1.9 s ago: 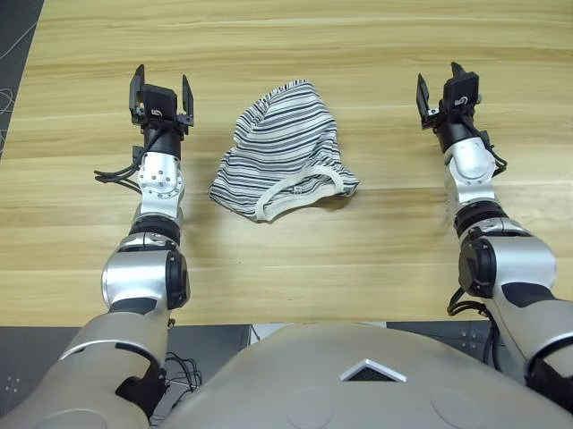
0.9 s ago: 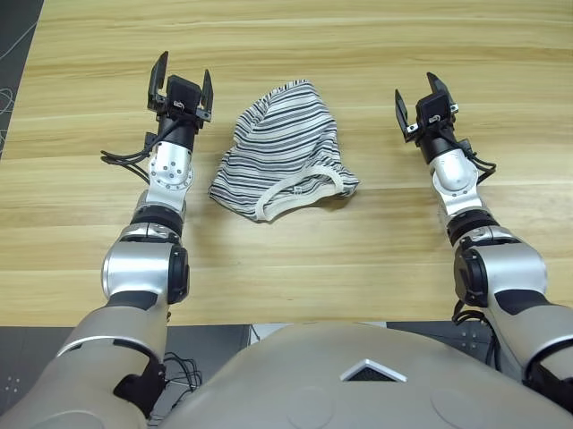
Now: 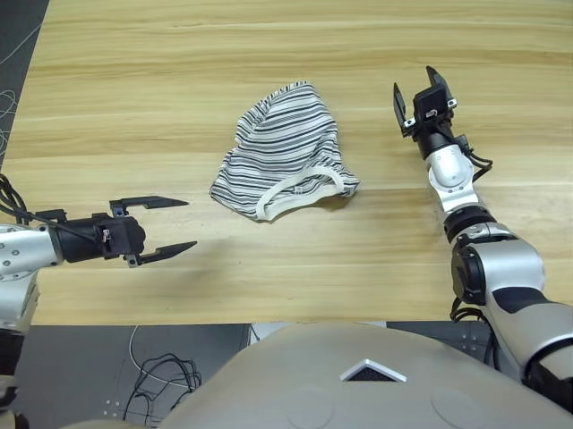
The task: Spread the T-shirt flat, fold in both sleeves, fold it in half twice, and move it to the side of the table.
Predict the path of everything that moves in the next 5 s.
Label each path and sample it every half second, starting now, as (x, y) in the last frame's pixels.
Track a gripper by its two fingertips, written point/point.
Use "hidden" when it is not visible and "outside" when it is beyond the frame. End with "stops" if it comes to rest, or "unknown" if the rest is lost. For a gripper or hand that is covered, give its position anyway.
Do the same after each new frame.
black and white striped T-shirt: (285, 156) (285, 156) (285, 156) (285, 155) (285, 154) (292, 146) (298, 141) (293, 139) (286, 137) (283, 134) (280, 94)
left gripper: (189, 203)/(198, 241) (245, 223)/(247, 248) (234, 194)/(243, 222) (232, 182)/(241, 205) (236, 180)/(240, 195) (244, 139)/(246, 151) (256, 109)/(257, 117) (246, 100)/(248, 107) (229, 95)/(231, 102) (220, 93)/(223, 100) (192, 37)/(196, 40)
right gripper: (395, 82)/(427, 66) (391, 81)/(424, 64) (389, 79)/(421, 61) (386, 78)/(418, 60) (382, 78)/(415, 59) (377, 87)/(403, 65) (368, 118)/(386, 95) (344, 192)/(356, 169) (338, 191)/(347, 168) (346, 182)/(352, 168) (370, 89)/(375, 78)

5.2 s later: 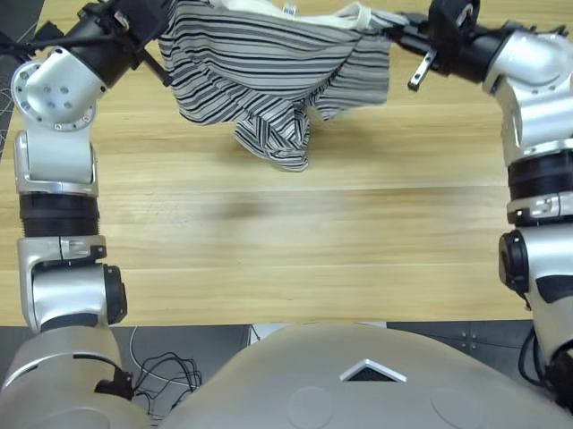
black and white striped T-shirt: (278, 68) hidden hidden hidden (300, 132) (296, 155) (292, 184) (288, 207) (290, 207) (296, 207) (298, 207)
left gripper: (175, 0)/(178, 0) outside outside outside (207, 165)/(207, 172) (213, 216)/(211, 226) (222, 279)/(217, 295) (230, 316)/(223, 335) (236, 260)/(231, 276) (233, 250)/(230, 266) (216, 208)/(215, 228)
right gripper: (381, 30)/(387, 18) outside outside outside (415, 136)/(415, 125) (412, 188)/(409, 175) (409, 252)/(402, 238) (399, 292)/(390, 276) (375, 240)/(373, 226) (408, 231)/(405, 216) (408, 218)/(405, 202)

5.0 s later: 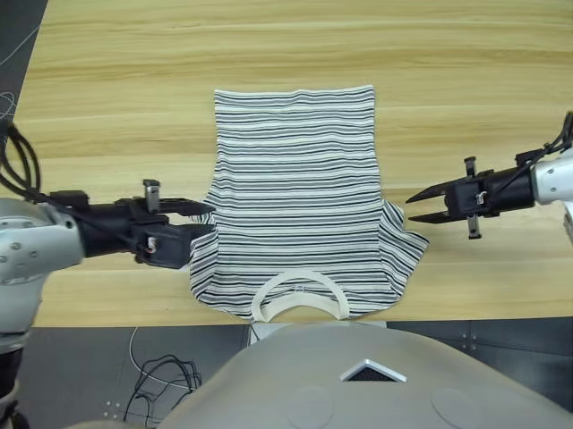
left gripper: (216, 208)/(215, 228) (163, 223)/(173, 249) (170, 229)/(179, 250) (176, 241)/(179, 246) (163, 234)/(165, 239) (181, 235)/(183, 240) (224, 230)/(227, 235) (247, 232)/(248, 237) (269, 234)/(269, 239) (283, 233)/(281, 246) (258, 181)/(262, 206)

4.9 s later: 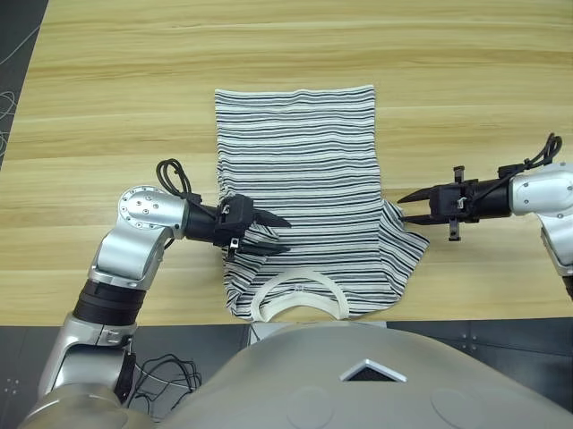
left gripper: (292, 226)/(290, 249) (121, 0)/(151, 35) (84, 0)/(121, 6) (78, 0)/(117, 1) (76, 0)/(115, 1) (81, 0)/(120, 1) (87, 0)/(127, 2) (91, 0)/(131, 3) (95, 0)/(135, 5) stops
right gripper: (398, 218)/(397, 202) (424, 228)/(426, 208) (418, 247)/(419, 228) (416, 245)/(419, 236) (413, 230)/(416, 224) (405, 228)/(407, 221) (392, 229)/(393, 222) (372, 233)/(373, 226) (353, 236)/(352, 229) (342, 240)/(340, 230) (334, 244)/(330, 231)

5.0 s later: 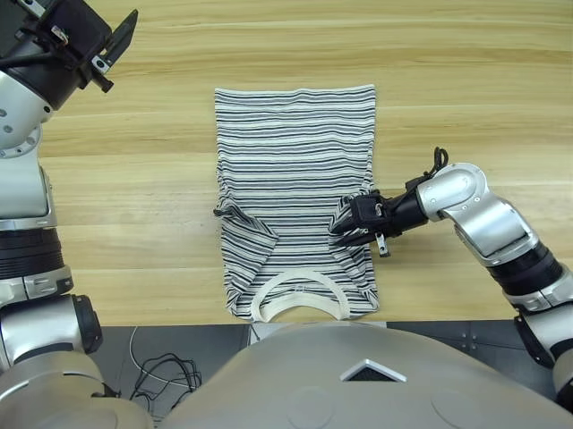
left gripper: (98, 0)/(137, 9) (143, 28)/(174, 66) (216, 249)/(207, 297) (229, 269)/(216, 309) (245, 274)/(231, 313) (252, 276)/(237, 314) (253, 276)/(239, 314) (255, 275)/(242, 312) (255, 277)/(245, 310) (254, 287)/(248, 302) (263, 279)/(258, 287)
right gripper: (334, 244)/(330, 231) (359, 218)/(355, 206) (415, 299)/(402, 268) (377, 296)/(366, 270) (377, 286)/(369, 260) (390, 295)/(380, 270) (380, 302)/(369, 276) (369, 303)/(356, 279) (366, 294)/(355, 276) (363, 280)/(357, 272) (365, 274)/(361, 269)

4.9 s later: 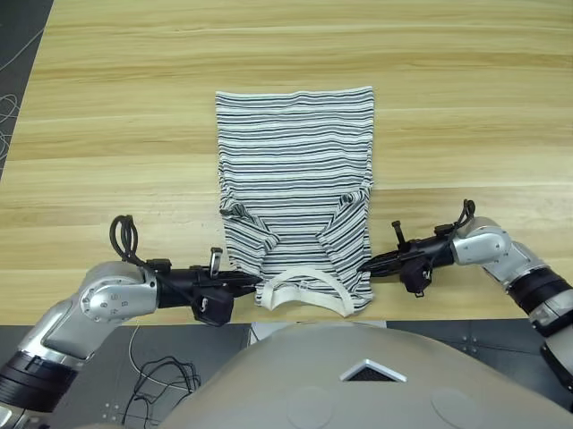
black and white striped T-shirt: (297, 200) (304, 205) (302, 176) (301, 164) (301, 156) (302, 156) (302, 154) (301, 152) (301, 151) (302, 157) (292, 165)
left gripper: (262, 280)/(258, 288) (263, 275)/(259, 284) (267, 208)/(264, 218) (244, 150)/(245, 160) (234, 105)/(237, 115) (238, 111)/(241, 120) (236, 108)/(240, 116) (221, 90)/(230, 101) (240, 76)/(252, 96) (273, 171)/(274, 188) (352, 203)/(344, 220)
right gripper: (362, 273)/(357, 269) (381, 276)/(377, 267) (368, 215)/(365, 206) (363, 158)/(363, 146) (358, 130)/(359, 119) (359, 118)/(361, 108) (352, 120)/(353, 110) (365, 114)/(365, 95) (368, 56)/(374, 41) (342, 132)/(346, 121) (324, 152)/(325, 139)

